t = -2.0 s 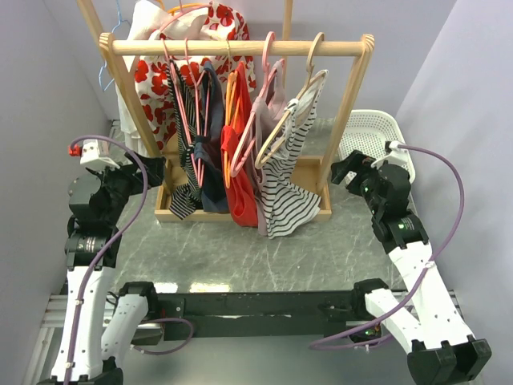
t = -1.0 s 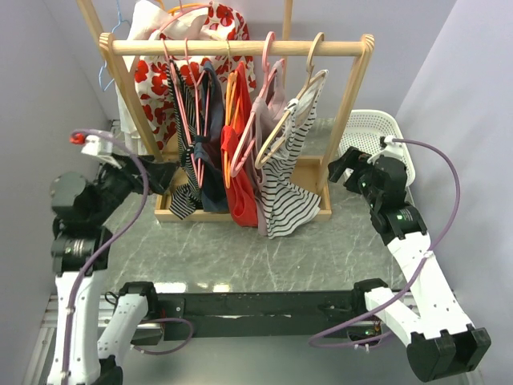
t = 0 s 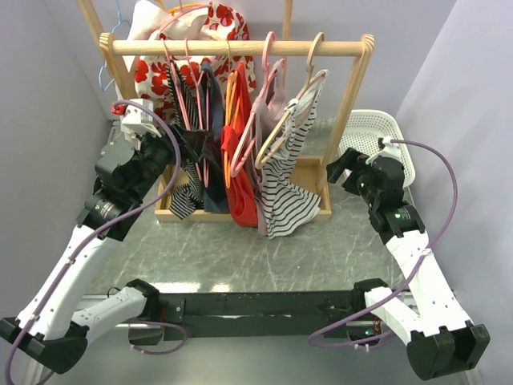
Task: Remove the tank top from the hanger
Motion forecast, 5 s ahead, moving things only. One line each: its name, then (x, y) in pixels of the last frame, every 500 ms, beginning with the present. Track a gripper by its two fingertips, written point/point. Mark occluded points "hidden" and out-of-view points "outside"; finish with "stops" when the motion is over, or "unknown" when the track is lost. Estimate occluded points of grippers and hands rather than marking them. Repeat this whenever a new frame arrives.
black tank top with thin white stripes: (187, 148) (186, 148) (186, 148) (188, 147) (187, 147) (181, 149) (174, 155) (165, 167) (159, 182) (165, 211) (191, 226)
thin pink wire hanger: (183, 115) (181, 115) (182, 115) (183, 114) (179, 113) (166, 112) (147, 116) (130, 128) (121, 146) (133, 178) (174, 198)
robot's left gripper: (185, 130)/(206, 131) (152, 129)/(174, 127) (176, 137)/(195, 135) (183, 143)/(200, 140) (187, 143)/(189, 143) (175, 146)/(176, 145) (152, 151)/(153, 151) (130, 168)/(132, 168) (107, 191)/(108, 192) (108, 224)/(109, 225) (97, 263)/(98, 264)
robot's right gripper: (329, 166)/(354, 175) (328, 170)/(352, 179) (329, 169)/(353, 179) (330, 169)/(354, 179) (331, 170)/(356, 180) (331, 171)/(355, 181) (330, 171)/(355, 181) (329, 173)/(354, 182) (331, 175)/(356, 184) (336, 170)/(361, 179) (336, 173)/(362, 182)

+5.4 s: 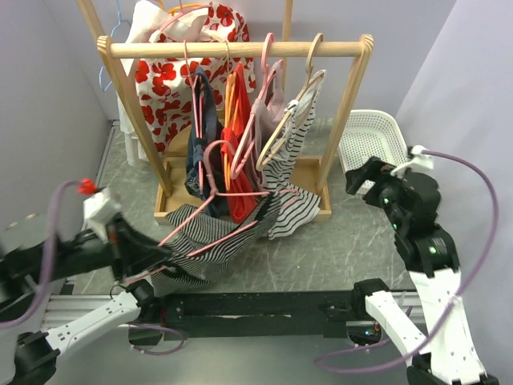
black tank top with thin white stripes: (215, 239) (226, 247) (232, 247) (229, 253) (232, 252) (245, 245) (244, 247) (241, 257) (240, 264) (241, 268) (242, 269)
thin pink wire hanger: (212, 217) (256, 205) (261, 193) (268, 200) (267, 199) (257, 203) (259, 207) (272, 196) (286, 203) (302, 211) (312, 212)
robot's left gripper: (172, 250)/(173, 251) (216, 229)/(217, 230) (227, 217)/(227, 217) (232, 224)/(232, 225) (230, 223)/(230, 224) (220, 226)/(221, 226) (220, 232)/(221, 233) (232, 222)/(232, 223) (248, 224)/(249, 225) (272, 235)/(272, 236) (278, 234)/(279, 235)
robot's right gripper: (349, 172)/(377, 181) (345, 188)/(371, 191) (324, 200)/(341, 200) (308, 197)/(324, 197) (320, 196)/(320, 196) (339, 192)/(339, 192) (330, 199)/(330, 199) (316, 224)/(321, 224) (318, 212)/(331, 209) (297, 202)/(307, 200) (289, 203)/(300, 203)

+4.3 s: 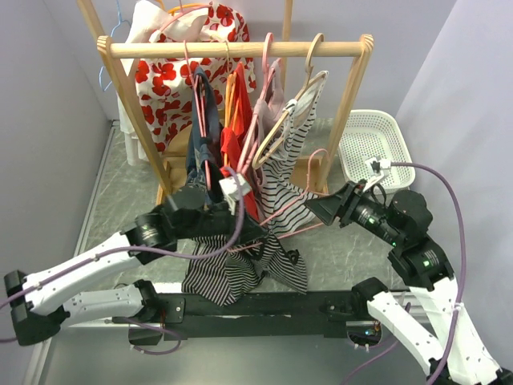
thin pink wire hanger: (299, 210) (309, 212) (322, 210) (344, 204) (366, 197) (378, 195) (379, 197) (345, 201) (327, 207) (321, 204) (314, 201)
robot's left gripper: (266, 231)/(267, 232) (275, 232)/(275, 233) (282, 239)/(283, 240) (273, 237)/(277, 241) (255, 239)/(266, 247) (250, 266)/(256, 269) (259, 233)/(281, 247) (267, 229)/(283, 252) (284, 230)/(294, 250) (290, 239)/(290, 239) (287, 240)/(287, 240)
robot's right gripper: (304, 201)/(315, 199) (289, 204)/(301, 203) (295, 196)/(295, 196) (310, 190)/(310, 190) (333, 181)/(333, 181) (343, 182)/(343, 182) (344, 185)/(344, 185) (317, 189)/(317, 189) (299, 199)/(299, 199) (295, 198)/(295, 198) (297, 200)/(303, 199)

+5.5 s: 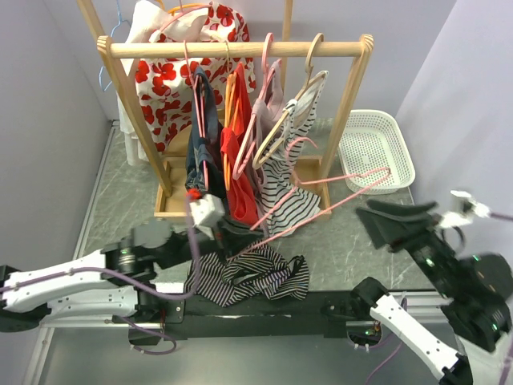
thin pink wire hanger: (308, 197) (229, 149) (168, 142) (114, 144) (110, 149) (149, 138) (164, 118) (166, 108) (164, 110) (155, 110) (157, 111)
robot's left gripper: (264, 233)/(264, 233) (197, 205)/(197, 205) (151, 188)/(151, 188) (94, 200)/(94, 200) (114, 206)/(114, 206) (147, 182)/(147, 182) (161, 154)/(161, 154) (166, 143)/(166, 143) (151, 154)/(160, 154) (127, 160)/(149, 159) (181, 183)/(193, 199)
robot's right gripper: (355, 204)/(367, 197) (353, 193)/(367, 194) (341, 191)/(357, 192) (330, 188)/(346, 189) (329, 188)/(345, 189) (330, 187)/(347, 189) (323, 185)/(341, 186) (319, 185)/(339, 186) (319, 184)/(339, 185) (319, 183)/(341, 185) (322, 185)/(346, 189)

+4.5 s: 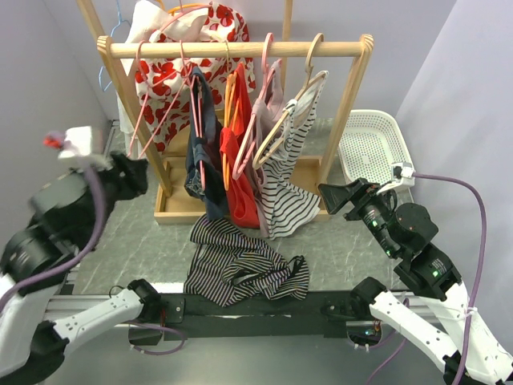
black tank top with thin white stripes: (242, 265) (242, 265) (242, 265) (242, 265) (241, 265) (238, 264) (257, 249) (324, 215) (374, 180) (371, 127) (366, 117)
robot's left gripper: (125, 161)/(147, 159) (191, 187)/(202, 203) (207, 232)/(215, 243) (195, 228)/(207, 235) (192, 225)/(207, 232) (193, 222)/(209, 229) (192, 221)/(207, 228) (194, 216)/(210, 224) (197, 212)/(215, 222) (200, 205)/(222, 220) (201, 205)/(224, 220)
robot's right gripper: (319, 183)/(342, 185) (323, 185)/(347, 189) (298, 209)/(322, 208) (267, 256)/(290, 250) (249, 269)/(272, 261) (248, 269)/(264, 263) (270, 263)/(270, 263) (346, 198)/(346, 198) (389, 177)/(389, 177) (388, 116)/(388, 116) (370, 101)/(370, 101)

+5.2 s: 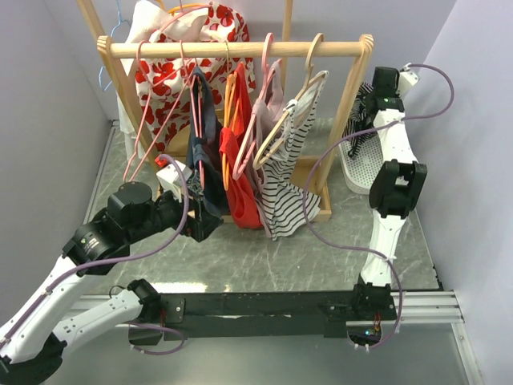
black tank top with thin white stripes: (364, 116) (358, 129) (362, 137) (367, 138) stops
thin pink wire hanger: (155, 111) (155, 111) (156, 113) (153, 117) (150, 116) (151, 117) (152, 117) (153, 117) (153, 117) (148, 118) (142, 119)
wooden clothes rack with hanging garments: (239, 132) (239, 132) (239, 135) (237, 151) (236, 153) (236, 153) (236, 153) (236, 152) (236, 150) (231, 142) (225, 134)
robot's left gripper: (200, 205)/(223, 220) (202, 200)/(225, 214) (197, 177)/(223, 190) (184, 145)/(212, 157) (184, 148)/(213, 160) (186, 149)/(214, 162) stops
robot's right gripper: (376, 102)/(376, 102) (349, 122)/(363, 132) (354, 105)/(374, 121) (361, 135)/(382, 154) (369, 151)/(389, 171) (362, 199)/(380, 218) (336, 246)/(355, 262) (312, 237)/(332, 251) (315, 225)/(335, 241) (311, 197)/(332, 212) (307, 175)/(327, 189)

